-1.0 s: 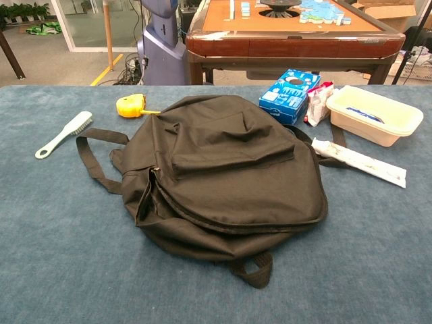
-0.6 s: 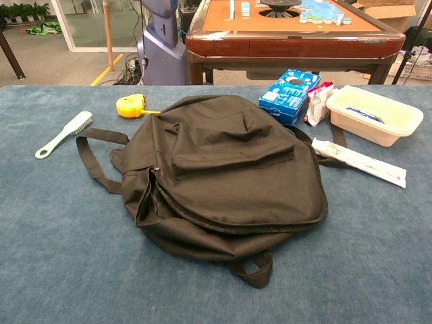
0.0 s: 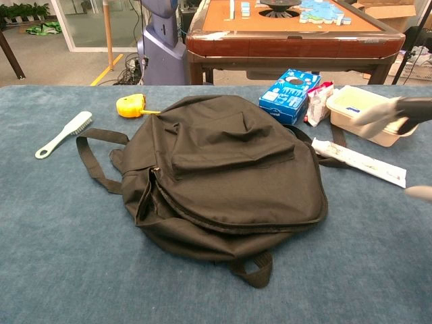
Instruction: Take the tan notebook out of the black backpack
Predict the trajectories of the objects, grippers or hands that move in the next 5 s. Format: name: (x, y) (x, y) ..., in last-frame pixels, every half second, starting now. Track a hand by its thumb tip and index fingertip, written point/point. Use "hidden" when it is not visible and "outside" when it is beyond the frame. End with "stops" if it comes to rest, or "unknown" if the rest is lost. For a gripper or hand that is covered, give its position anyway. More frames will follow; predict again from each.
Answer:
black backpack: (221, 179) (221, 179) (221, 179) (220, 178) (217, 175) (215, 171) stops
left robot hand: outside outside outside outside outside (41, 161)/(76, 119) (144, 192)/(173, 163) (176, 193)/(196, 168) (203, 192)/(220, 169) (222, 179)/(237, 157) (203, 192)/(229, 165)
right robot hand: (404, 192)/(352, 122) (288, 225)/(238, 157) (234, 237)/(190, 171) (219, 186)/(204, 158) (186, 135)/(185, 119) (157, 100)/(159, 85) (157, 93)/(161, 80) (167, 79)/(169, 67) (171, 83)/(173, 71) (174, 85)/(176, 73) (179, 87)/(182, 76)

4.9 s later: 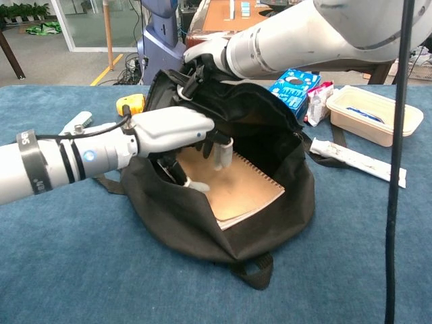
black backpack: (217, 169) (218, 171) (219, 172) (222, 172) (225, 171) (227, 172) (227, 175) (226, 178) (228, 180) stops
tan spiral notebook: (220, 182) (220, 182) (220, 182) (224, 180) (227, 179) (231, 177) (226, 153) (147, 104) (61, 68) (84, 59) (136, 118)
left robot hand: (209, 189)/(226, 167) (177, 205)/(239, 156) (182, 209)/(240, 167) (199, 209)/(246, 168) (211, 206)/(237, 177) (218, 192)/(217, 183) (201, 150)/(203, 131) (134, 79)/(137, 57) (60, 24)/(63, 8) (92, 20)/(91, 7) (144, 100)/(149, 78)
right robot hand: (178, 86)/(181, 75) (182, 91)/(186, 80) (188, 92)/(190, 81) (190, 92)/(193, 81) (194, 92)/(197, 81) (198, 92)/(201, 82) (207, 96)/(206, 86) (212, 121)/(199, 108) (235, 165)/(204, 108) (323, 121)/(281, 45) (404, 92)/(364, 12)

